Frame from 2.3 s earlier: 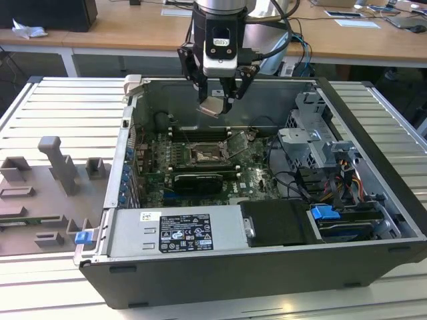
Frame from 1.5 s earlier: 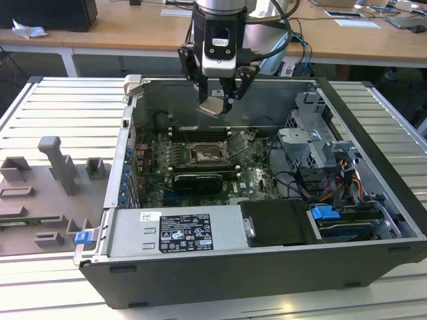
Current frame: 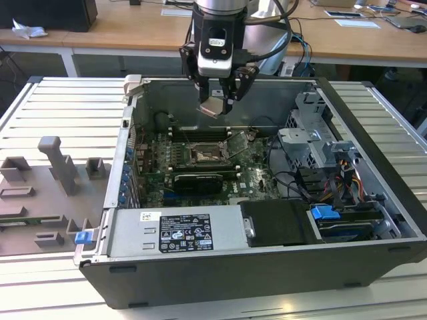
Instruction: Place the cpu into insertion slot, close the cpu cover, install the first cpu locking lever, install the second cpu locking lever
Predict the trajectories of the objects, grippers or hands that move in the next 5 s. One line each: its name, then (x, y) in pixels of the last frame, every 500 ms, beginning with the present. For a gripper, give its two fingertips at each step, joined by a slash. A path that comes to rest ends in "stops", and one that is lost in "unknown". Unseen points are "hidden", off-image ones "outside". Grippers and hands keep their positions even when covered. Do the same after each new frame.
square silver CPU: (213, 107) (213, 107) (213, 107) (213, 107) (213, 107) (213, 108) (214, 109) (214, 110) (214, 111) (214, 113) (213, 116)
gripper: (225, 111)/(206, 102) (225, 111)/(206, 102) (225, 111)/(206, 102) (225, 112)/(206, 102) (225, 112)/(207, 102) (225, 113)/(209, 102) (225, 115)/(210, 102) (224, 117)/(213, 104) (223, 119)/(213, 105) (223, 120)/(213, 106) (222, 122)/(213, 108)

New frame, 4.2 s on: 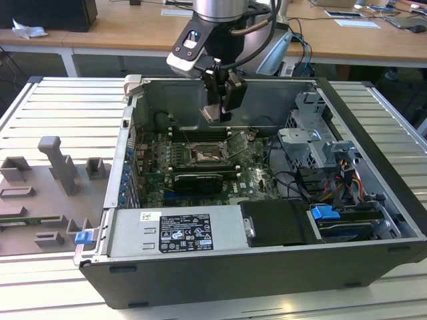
square silver CPU: (214, 112) (214, 114) (213, 117) (213, 119) (212, 121) (212, 124) (211, 127) (211, 129) (211, 132) (211, 135) (211, 137)
gripper: (223, 120)/(213, 106) (223, 121)/(213, 107) (222, 123)/(214, 109) (220, 128)/(214, 114) (220, 130)/(214, 116) (220, 132)/(214, 117) (219, 136)/(214, 121) (218, 139)/(213, 124) (217, 142)/(212, 127) (216, 145)/(213, 131) (215, 147)/(213, 132)

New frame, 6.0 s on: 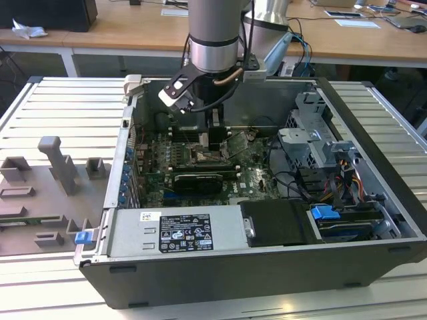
square silver CPU: (210, 139) (210, 140) (208, 141) (206, 142) (206, 144) (206, 146) (207, 147) (207, 149) (207, 150) stops
gripper: (214, 149)/(212, 134) (213, 150)/(211, 135) (212, 149)/(210, 135) (209, 150)/(207, 136) (209, 153)/(207, 140) (209, 155)/(207, 141) (209, 157)/(208, 143) (209, 158)/(208, 144) stops

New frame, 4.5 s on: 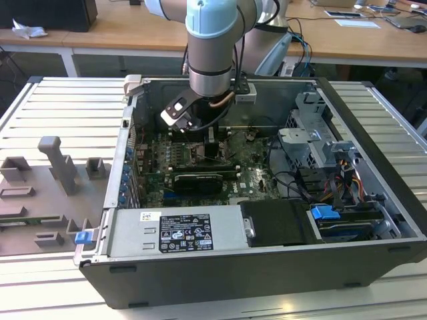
gripper: (210, 160)/(208, 147) (210, 161)/(208, 147) (210, 162)/(208, 145) (210, 160)/(208, 143) (210, 156)/(208, 142) (209, 151)/(209, 146) (209, 148)/(209, 147) (209, 147)/(209, 147) (211, 147)/(211, 147) (211, 146)/(211, 145) (215, 145)/(215, 145)

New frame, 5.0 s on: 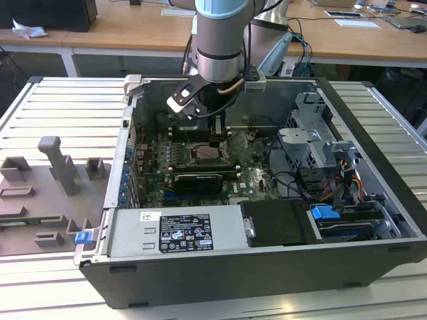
gripper: (215, 145)/(215, 145) (215, 142)/(215, 142) (216, 133)/(216, 132) (224, 132)/(224, 132) (235, 132)/(235, 132) (237, 133)/(237, 133) (238, 134)/(237, 134) (242, 135)/(242, 135) (245, 135)/(245, 135) (249, 135)/(249, 135) (253, 135)/(253, 135)

